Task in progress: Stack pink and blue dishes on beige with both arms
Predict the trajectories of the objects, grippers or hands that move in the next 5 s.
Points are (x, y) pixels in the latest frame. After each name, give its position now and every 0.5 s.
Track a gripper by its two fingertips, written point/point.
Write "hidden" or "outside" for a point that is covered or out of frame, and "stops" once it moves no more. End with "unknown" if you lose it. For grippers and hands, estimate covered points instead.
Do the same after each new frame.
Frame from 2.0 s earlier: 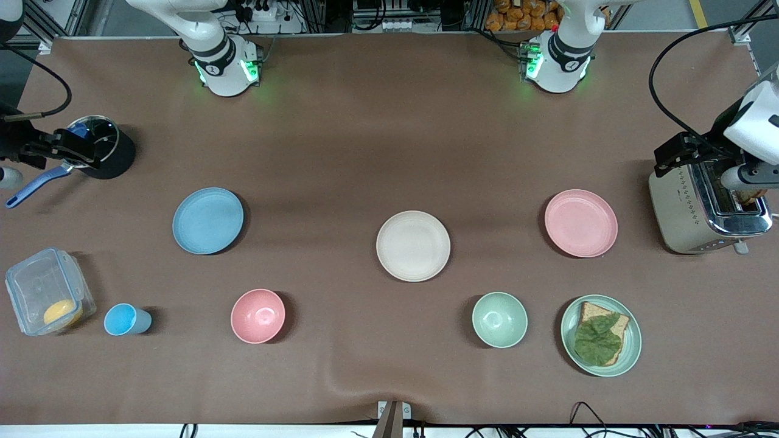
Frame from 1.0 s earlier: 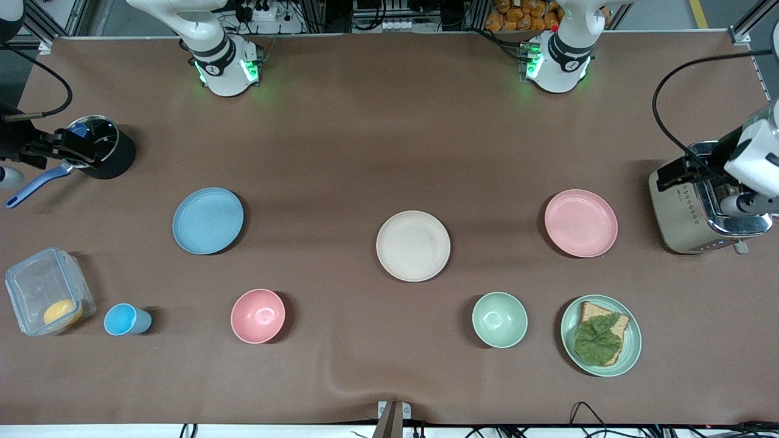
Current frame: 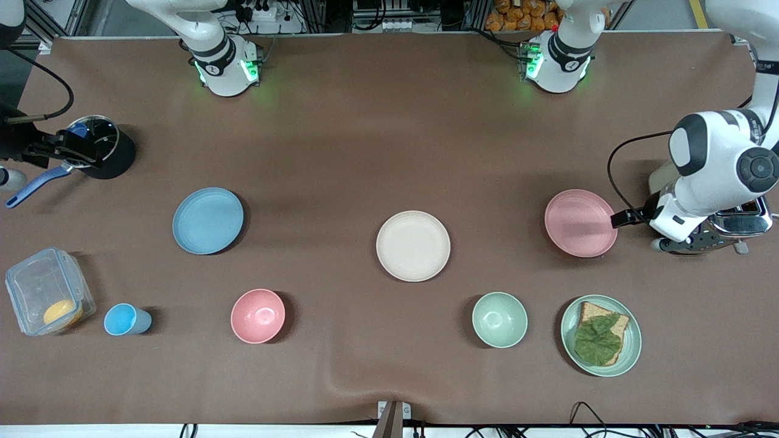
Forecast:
pink plate: (581, 223) (581, 223) (581, 223) (578, 231) (542, 235) (479, 234) (432, 237) (415, 244) stops
robot's left gripper: (614, 226)/(647, 220) (606, 226)/(636, 223) (606, 227)/(629, 224) (607, 227)/(611, 227) (577, 229)/(579, 229) (516, 224)/(517, 223) (450, 221)/(451, 221) (446, 233)/(448, 233) stops
robot's right gripper: (51, 164)/(99, 164) (79, 183)/(123, 183) (97, 203)/(136, 204) (126, 219)/(158, 216) (150, 223)/(178, 218) (158, 224)/(185, 219) (179, 224)/(192, 221) (184, 222)/(185, 221) (180, 221)/(181, 221) stops

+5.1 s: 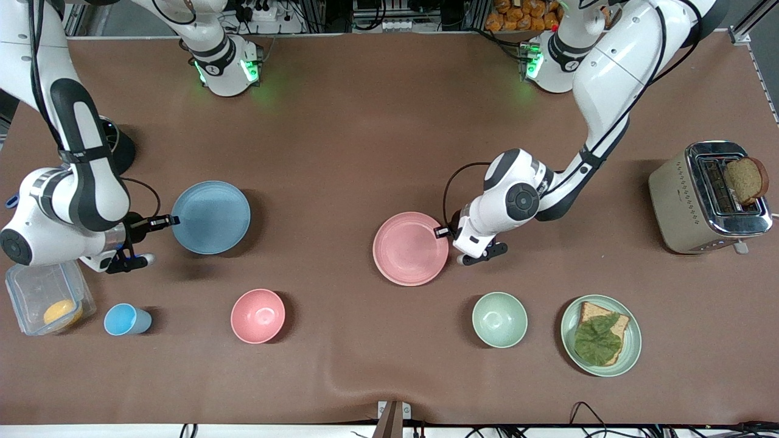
blue plate: (211, 217) (208, 218) (227, 218) (249, 219) (308, 221) (354, 229) (387, 239) (402, 243) (408, 247) stops
robot's left gripper: (440, 233)/(445, 232) (438, 236)/(454, 231) (461, 234)/(493, 223) (544, 217)/(582, 205) (592, 206)/(636, 198) (625, 192)/(674, 184) (634, 186)/(684, 178) (638, 181)/(688, 173) (647, 183)/(696, 174) stops
robot's right gripper: (176, 220)/(177, 220) (172, 220)/(173, 220) (174, 219)/(175, 219) (211, 218)/(212, 218) (274, 217)/(276, 217) (324, 223)/(326, 223) (355, 233)/(356, 233) (370, 235)/(371, 235) (374, 236)/(377, 236) (361, 239)/(383, 243) (317, 239)/(345, 244)

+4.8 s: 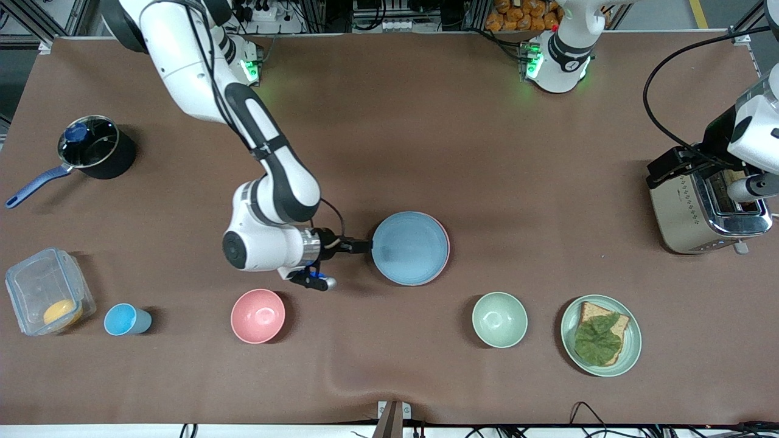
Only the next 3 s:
robot's left gripper: (651, 185)/(699, 176) (652, 184)/(701, 176) (651, 180)/(700, 172) (651, 174)/(700, 166) (649, 172)/(699, 164) (652, 168)/(702, 161) (653, 165)/(704, 159)
robot's right gripper: (345, 239)/(372, 244) (279, 240)/(309, 244) (210, 241)/(241, 244) (127, 218)/(163, 223) (69, 185)/(113, 190) (39, 170)/(85, 177) (27, 163)/(75, 170)

